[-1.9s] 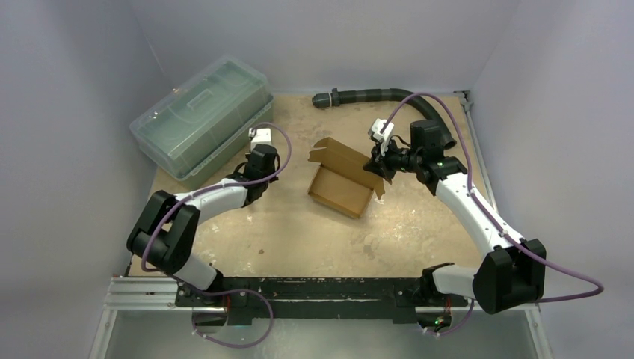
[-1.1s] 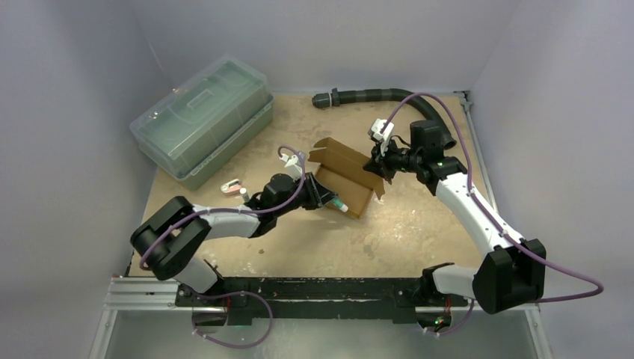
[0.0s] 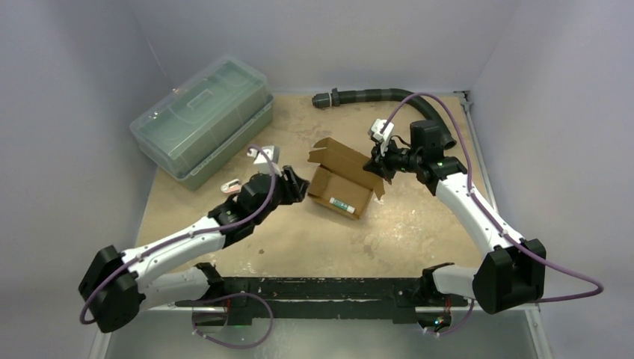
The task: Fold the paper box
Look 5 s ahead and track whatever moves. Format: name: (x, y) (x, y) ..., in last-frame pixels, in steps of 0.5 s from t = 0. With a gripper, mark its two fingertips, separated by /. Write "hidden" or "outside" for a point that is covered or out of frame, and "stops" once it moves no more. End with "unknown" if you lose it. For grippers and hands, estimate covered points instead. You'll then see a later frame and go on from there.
small pink stapler: (232, 186) hidden hidden hidden (232, 186) hidden hidden hidden hidden hidden (265, 185)
robot's left gripper: (294, 183)/(307, 182) (240, 203)/(261, 196) (229, 198)/(247, 190) (229, 202)/(247, 189) (232, 238)/(241, 222) (221, 210)/(238, 192) (213, 192)/(241, 182) (221, 189)/(244, 171) (226, 190)/(238, 166) (232, 181)/(235, 175) (256, 182)/(260, 178)

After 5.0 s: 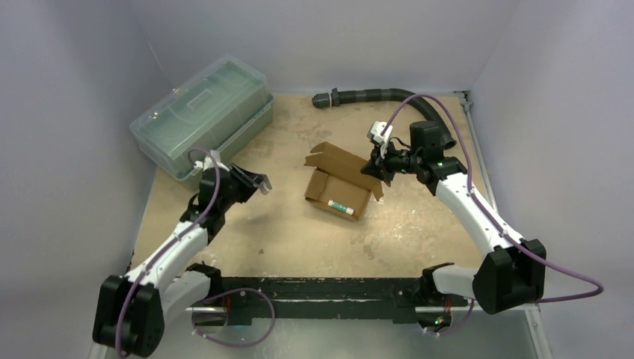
small pink stapler: (265, 185) (323, 206) (344, 204) (352, 205) stops
green and white glue stick: hidden (229, 203) (238, 206) (244, 206) hidden hidden hidden (324, 210) (345, 187) (349, 190) (352, 195)
robot's left gripper: (261, 182)/(265, 178) (327, 203)/(331, 201) (339, 196)/(344, 191) (336, 196)/(344, 187) (297, 202)/(311, 201) (269, 216)/(284, 221) (285, 223)/(288, 224) (322, 211)/(324, 209) (346, 185)/(347, 182) (348, 190)/(351, 179) (329, 198)/(339, 195)

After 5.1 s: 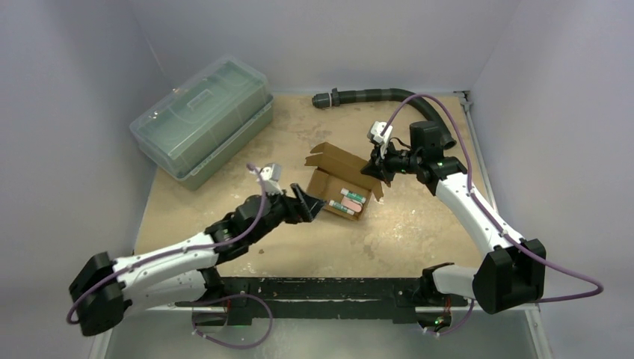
robot's left gripper: (305, 200)/(325, 201) (280, 194)/(305, 201) (293, 185)/(312, 190) (303, 181)/(317, 185) (310, 184)/(311, 184) (312, 187)/(313, 188) (308, 188)/(310, 189) stops

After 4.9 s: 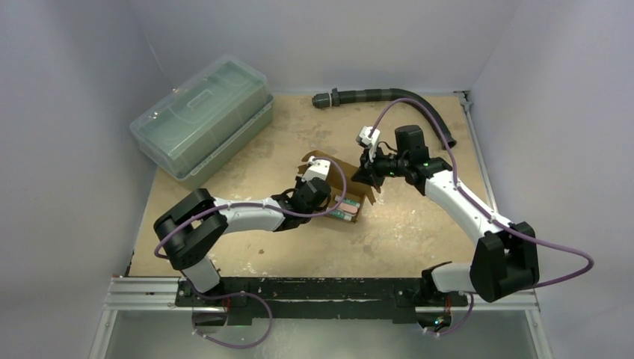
brown cardboard box: (336, 186) (336, 188) (335, 190) (334, 193) (335, 199) (337, 203) (338, 204) (339, 206) (339, 208) stops
green and white glue stick: (339, 214) (338, 216) (337, 219) (338, 222) (340, 227) (343, 230) stops
small pink stapler: (348, 208) (347, 210) (346, 213) (345, 216) (348, 220) (351, 223) stops
green and white glue stick: (348, 202) (347, 204) (346, 207) (345, 210) (348, 214) (350, 217) stops
robot's left gripper: (305, 189)/(307, 189) (304, 194)/(306, 195) (302, 195)/(308, 197) (297, 191)/(305, 193) (281, 194)/(290, 195) (286, 194)/(287, 194) (292, 184)/(293, 184) (307, 189)/(308, 190) (311, 197)/(311, 197) (304, 204)/(305, 205) (305, 208)/(306, 208)
robot's right gripper: (351, 178)/(351, 178) (351, 180)/(351, 179) (350, 181)/(351, 180) (350, 181)/(350, 181) (352, 186)/(352, 186) (353, 189)/(354, 188) (353, 190)/(353, 190) (353, 190)/(353, 190) (353, 193)/(353, 193) (350, 197)/(350, 197) (349, 198)/(349, 198)

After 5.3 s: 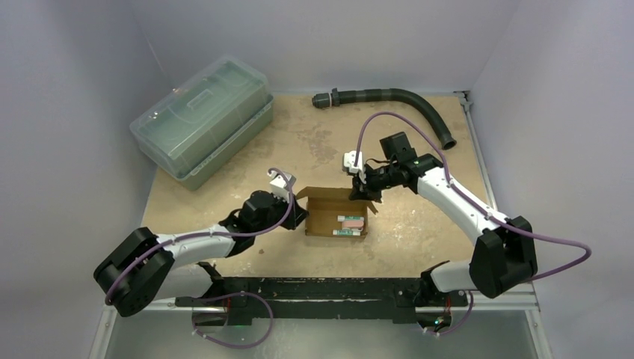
robot's left gripper: (306, 212)/(308, 213) (298, 217)/(300, 217) (291, 177)/(307, 187) (313, 181)/(325, 199) (325, 196)/(326, 197) (325, 194)/(325, 195) (324, 195)/(324, 196) (324, 196)/(324, 197) (324, 196)/(324, 197) (324, 196)/(324, 197) (327, 201)/(328, 202)
robot's right gripper: (349, 198)/(349, 198) (349, 199)/(349, 199) (349, 199)/(349, 199) (349, 199)/(349, 199) (349, 198)/(349, 198) (353, 209)/(354, 182) (384, 170)/(394, 155) (385, 178)/(386, 178) (365, 190)/(365, 190) stops

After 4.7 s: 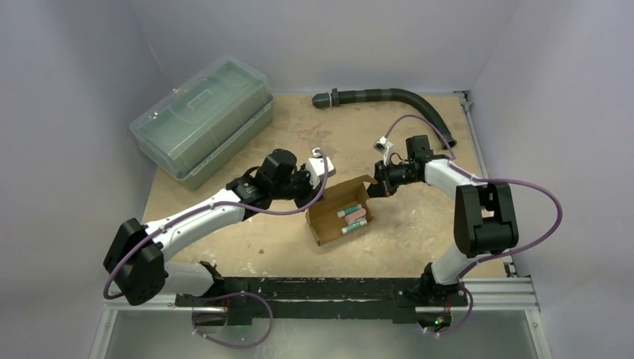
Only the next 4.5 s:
robot's right gripper: (363, 195)/(363, 195) (364, 194)/(364, 193) (364, 194)/(365, 194) (369, 188)/(370, 188) (371, 172)/(384, 150) (361, 198)/(356, 175) (354, 195)/(352, 186) (353, 191)/(352, 188) (353, 193)/(351, 187) (349, 192)/(349, 192)

